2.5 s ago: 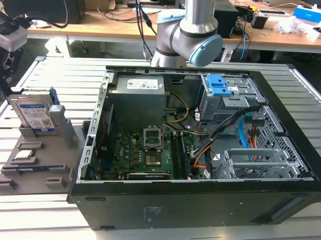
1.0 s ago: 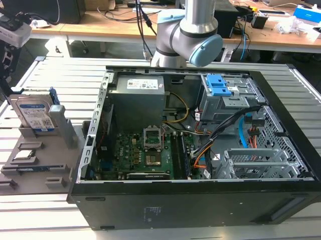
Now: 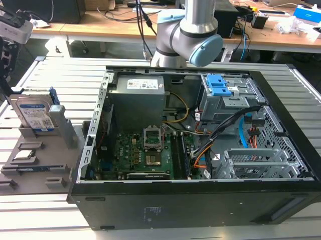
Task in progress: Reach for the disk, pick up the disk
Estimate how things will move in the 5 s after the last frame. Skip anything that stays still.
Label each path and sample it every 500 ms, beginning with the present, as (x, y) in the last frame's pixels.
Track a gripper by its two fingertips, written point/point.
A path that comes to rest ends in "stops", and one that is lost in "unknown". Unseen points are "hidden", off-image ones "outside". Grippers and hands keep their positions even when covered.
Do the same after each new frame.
gripper: (6, 92)/(5, 92) (5, 92)/(5, 92) (5, 92)/(5, 92) (5, 92)/(5, 92) (5, 92)/(5, 92) (5, 92)/(5, 93) (5, 92)/(5, 93) (5, 92)/(4, 93) (8, 87)/(1, 97) (10, 84)/outside (12, 81)/(1, 95)

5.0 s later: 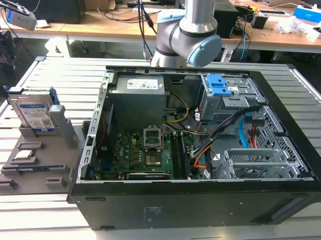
gripper: (12, 81)/(1, 95) (15, 77)/(5, 90) (17, 78)/(6, 92) (20, 84)/(10, 98) (23, 87)/(14, 101) (26, 91)/(17, 104) (28, 94)/(20, 108) (29, 96)/(21, 110) (28, 98)/(22, 109) stops

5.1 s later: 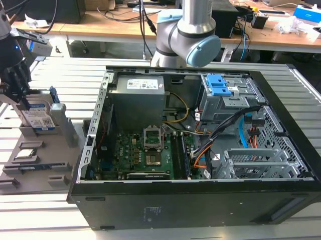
hard disk in blue caddy: (37, 111) (37, 111) (36, 110) (35, 107) (34, 104) (33, 101) (31, 98) (30, 95) (28, 91) (27, 88) (26, 85)
gripper: (28, 100)/(24, 108) (28, 100)/(24, 108) (27, 99)/(23, 106) (25, 96)/(21, 103) (23, 92)/(19, 100) (21, 89)/(17, 96) (19, 85)/(14, 92) (18, 82)/(13, 89) (15, 77)/(10, 85) (13, 74)/(8, 81) (11, 70)/(6, 77)

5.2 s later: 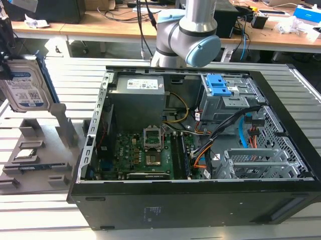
hard disk in blue caddy: (25, 83) (24, 80) (22, 77) (20, 72) (15, 64) (10, 53) (8, 45) (8, 40) (6, 35) stops
gripper: (11, 69)/(5, 76) (9, 66)/(4, 73) (7, 61)/(1, 68) (4, 57)/outside outside outside outside outside outside stops

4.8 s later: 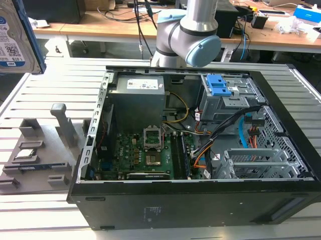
hard disk in blue caddy: (3, 34) (9, 34) (21, 35) (37, 35) (51, 36) (65, 37) (79, 37) (96, 38) (113, 38) (130, 38) (143, 39)
gripper: outside outside (4, 16)/outside (19, 17)/(13, 23) (37, 17)/(32, 23) (52, 18)/(47, 24) (66, 18)/(62, 24) (80, 19)/(77, 25) (101, 20)/(99, 26) (117, 20)/(117, 26) (131, 21)/(131, 27)

